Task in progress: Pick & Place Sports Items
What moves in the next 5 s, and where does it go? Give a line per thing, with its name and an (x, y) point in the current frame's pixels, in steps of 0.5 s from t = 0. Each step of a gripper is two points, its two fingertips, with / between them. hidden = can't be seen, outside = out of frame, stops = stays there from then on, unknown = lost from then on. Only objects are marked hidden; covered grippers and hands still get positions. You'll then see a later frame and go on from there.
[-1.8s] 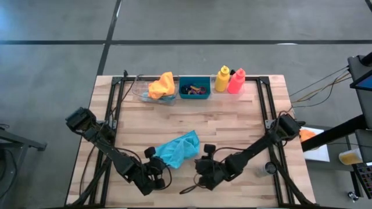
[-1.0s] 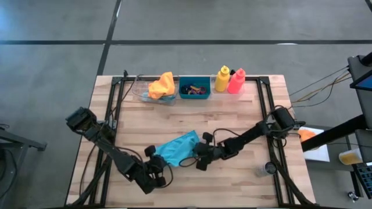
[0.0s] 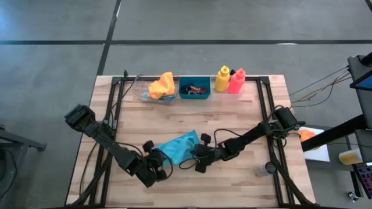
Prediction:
robot's left gripper: (167, 157)/(167, 157) (167, 153)/(167, 153) (167, 152)/(167, 152) (167, 151)/(167, 152) (167, 152)/(167, 152) (167, 148)/(167, 148) (163, 145)/(163, 145) (157, 144)/(159, 145) (157, 144)/(159, 146) (158, 144)/(161, 147) (157, 140)/(166, 148)
robot's right gripper: (190, 152)/(190, 152) (190, 152)/(190, 152) (186, 162)/(186, 162) (179, 161)/(179, 161) (178, 150)/(178, 150) (179, 156)/(179, 156) (180, 159)/(180, 159) stops

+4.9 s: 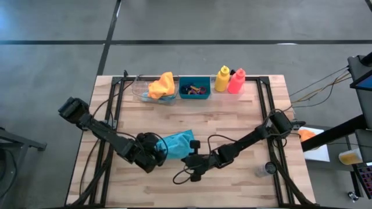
robot's left gripper: (157, 142)/(166, 150) (156, 134)/(165, 144) (156, 135)/(164, 146) (156, 137)/(163, 148) (150, 143)/(154, 157) (142, 146)/(143, 161) (137, 151)/(137, 167) (135, 153)/(132, 169) (134, 153)/(130, 169) (135, 161)/(127, 176) (135, 154)/(128, 170)
robot's right gripper: (181, 160)/(181, 160) (177, 158)/(177, 158) (177, 145)/(177, 145) (181, 139)/(181, 139) (179, 152)/(179, 152) (165, 165)/(165, 165) (155, 175)/(155, 174) (152, 173)/(153, 171) (150, 173)/(153, 163) (149, 164)/(152, 154) (151, 160)/(153, 150)

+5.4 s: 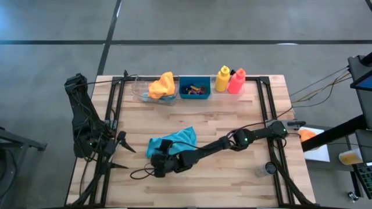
light blue cloth: (172, 143) (172, 143) (173, 146) (176, 149) (182, 151) (187, 152) (190, 150) (192, 148) (195, 146) (195, 144) (195, 143)
robot's right gripper: (153, 158)/(155, 149) (154, 156)/(155, 151) (155, 159)/(155, 159) (163, 165)/(163, 165) (171, 167)/(171, 167) (181, 164)/(181, 164) (191, 159)/(191, 159) (194, 154)/(194, 154) (197, 146)/(197, 146) (194, 139)/(194, 139) (200, 135)/(200, 135)

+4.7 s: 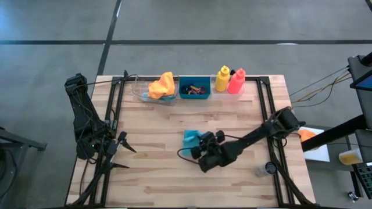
light blue cloth: (195, 143) (195, 143) (194, 143) (194, 142) (194, 142) (194, 142) (194, 142) (195, 141) (195, 142) (195, 141) (173, 118)
robot's left gripper: (136, 153)/(129, 168) (136, 153)/(129, 168) (136, 153)/(129, 168) (136, 153)/(129, 168) (144, 145)/(140, 162) (174, 147)/(173, 163) (193, 150)/(194, 164) (197, 142)/(198, 155) (196, 144)/(198, 154) (197, 147)/(197, 147) (177, 127)/(177, 128)
robot's right gripper: (198, 136)/(198, 136) (200, 133)/(200, 133) (197, 137)/(198, 136) (202, 136)/(209, 132) (201, 146)/(206, 139) (208, 164)/(213, 155) (211, 168)/(214, 158) (216, 176)/(219, 166) stops

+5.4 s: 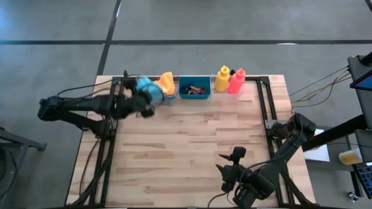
light blue cloth: (149, 90) (146, 82) (159, 87) (161, 88) stops
robot's left gripper: (151, 91)/(151, 91) (145, 76)/(145, 77) (164, 82)/(164, 82) (167, 87)/(169, 89) (167, 89)/(169, 91) (167, 88)/(168, 89) (167, 86)/(169, 88) (168, 88)/(170, 90) (166, 81)/(174, 91) (153, 76)/(163, 89) (144, 88)/(149, 101)
robot's right gripper: (216, 165)/(219, 155) (215, 151)/(218, 143) (215, 148)/(219, 140) (216, 147)/(220, 139) (217, 148)/(221, 140) (217, 148)/(221, 140) (217, 149)/(221, 141) (218, 148)/(221, 141) (218, 148)/(222, 140) (219, 150)/(222, 142) (221, 152)/(223, 143)

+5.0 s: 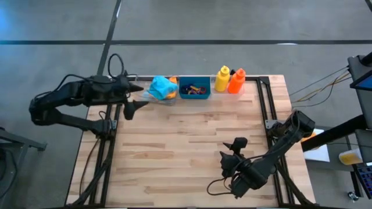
robot's left gripper: (144, 88)/(149, 101) (157, 84)/(162, 96) (150, 93)/(151, 94) (133, 106)/(133, 106) (134, 118)/(134, 118) (135, 119)/(135, 119) (146, 125)/(146, 126) stops
robot's right gripper: (221, 152)/(223, 143) (222, 151)/(226, 143) (233, 132)/(235, 127) (247, 117)/(247, 117) (252, 130)/(252, 129) (244, 136)/(244, 135) (238, 129)/(238, 129) stops

